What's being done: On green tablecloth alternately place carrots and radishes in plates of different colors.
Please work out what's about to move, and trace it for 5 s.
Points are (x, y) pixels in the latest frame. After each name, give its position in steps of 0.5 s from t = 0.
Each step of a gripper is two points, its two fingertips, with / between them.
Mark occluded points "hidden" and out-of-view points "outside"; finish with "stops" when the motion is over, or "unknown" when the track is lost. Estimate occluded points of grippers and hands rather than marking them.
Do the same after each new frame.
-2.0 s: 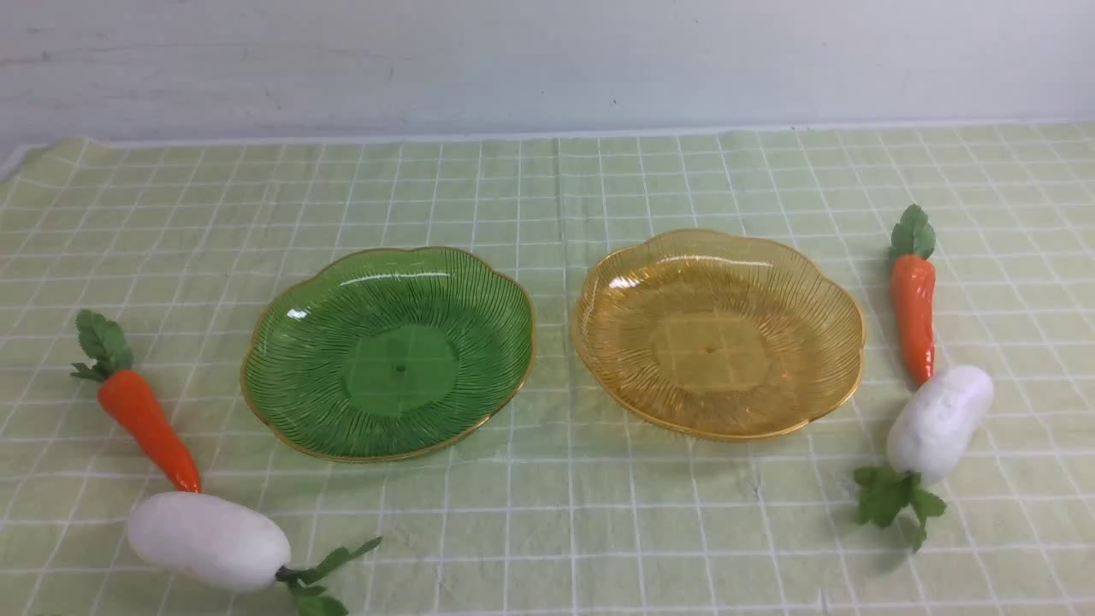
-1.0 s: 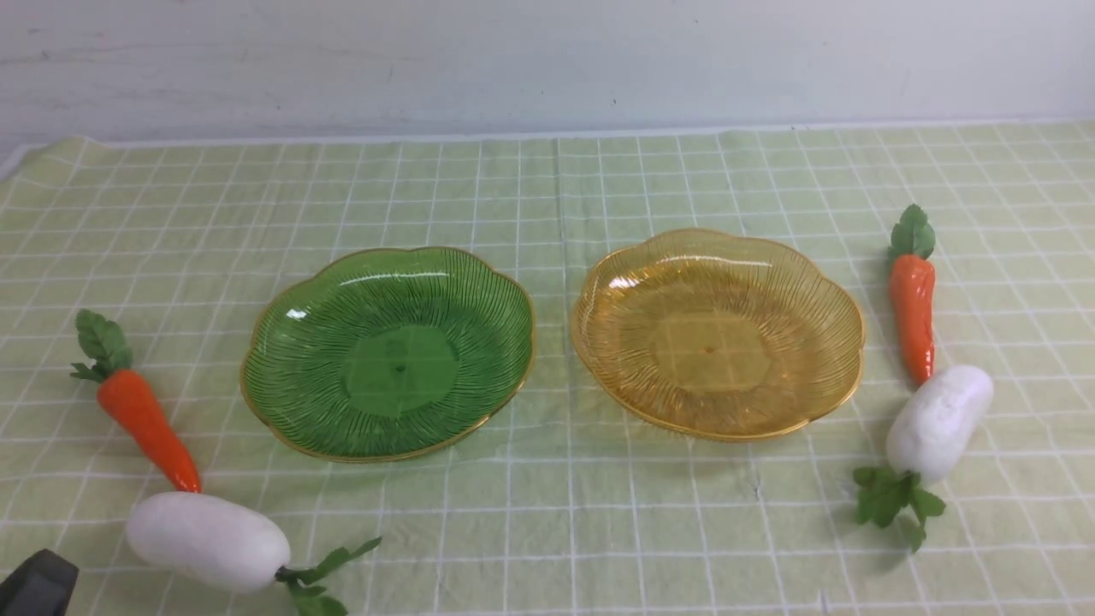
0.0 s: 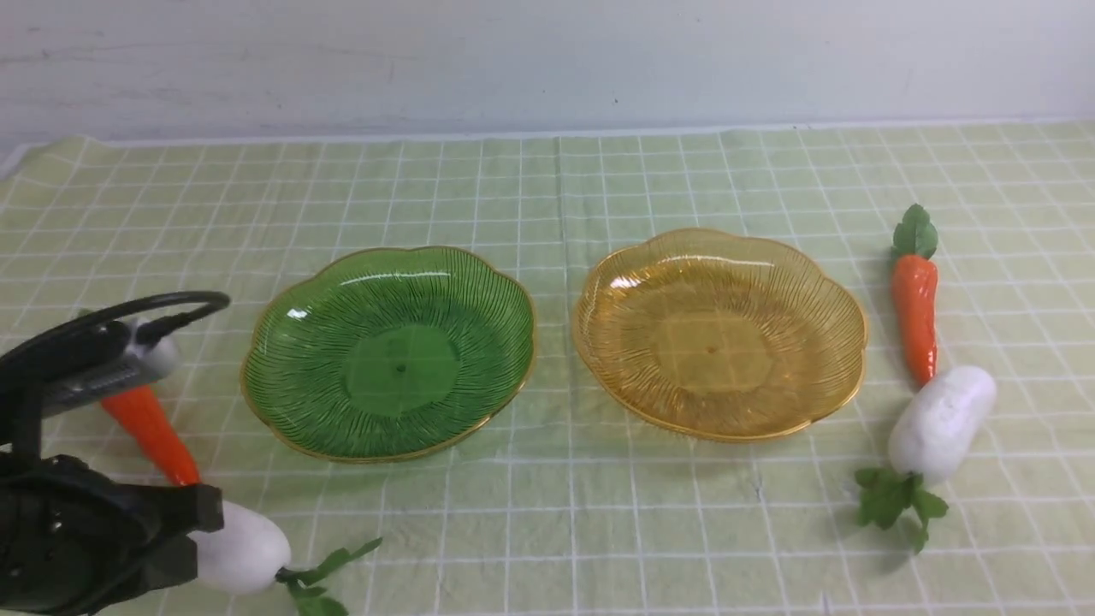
white radish with leaves: (231, 551) (231, 551) (231, 551) (192, 592) (257, 465) (299, 293) (404, 317) (371, 347) (327, 361) (318, 361) (329, 360)
white radish with leaves: (927, 447) (927, 447) (927, 447) (927, 447) (927, 447) (927, 447) (956, 445) (717, 205) (484, 303) (394, 329) (418, 328)
orange carrot with leaves: (137, 406) (137, 406) (137, 406) (137, 406) (137, 406) (137, 406) (137, 406) (137, 406) (137, 406) (137, 406) (185, 316)
robot's left gripper: (189, 561)/(189, 561) (172, 521)/(204, 507) (138, 556)/(221, 488) (155, 607)/(225, 563) (237, 393)/(299, 379) (292, 254)/(343, 245) (315, 272)/(369, 253) (126, 217)/(126, 217) (102, 347)/(103, 347) (53, 401)/(107, 379) (112, 451)/(178, 416)
robot's right gripper: outside outside (989, 438)/(989, 438) (999, 430)/(999, 430) (1068, 381)/(1072, 381) (920, 384)/(1000, 409) (922, 401)/(981, 418) (679, 169)/(730, 183) (434, 252)/(486, 265) (512, 180)/(561, 194) outside

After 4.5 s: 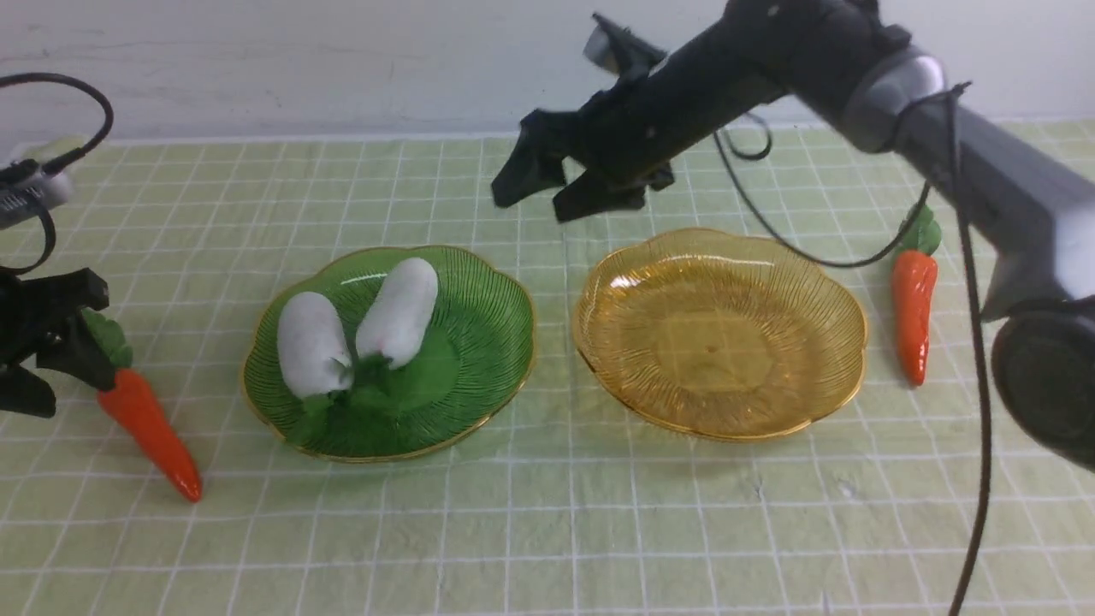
white radish with leaves: (318, 361) (329, 360) (340, 359) stops
white radish with leaves: (394, 329) (418, 328) (442, 327) stops
orange carrot with leaves: (137, 406) (185, 316) (233, 227) (619, 220) (673, 291) (693, 320) stops
orange carrot with leaves: (914, 293) (914, 293) (914, 293) (914, 293) (926, 293) (950, 166) (766, 317) (743, 327) stops
robot's left gripper: (53, 401)/(107, 379) (112, 451)/(178, 416) (177, 332)/(207, 325) (627, 259)/(655, 260) (648, 321)/(713, 328) (556, 177)/(558, 177) (430, 190)/(430, 190) (155, 396)/(155, 396) (74, 481)/(74, 481) (1, 458)/(1, 458) outside
robot's right gripper: (512, 180)/(561, 194) outside (1061, 97)/(1063, 97) (919, 266)/(978, 280) (892, 319)/(949, 330) (920, 200)/(949, 208) (761, 291)/(805, 299) (862, 262)/(910, 259) outside outside outside

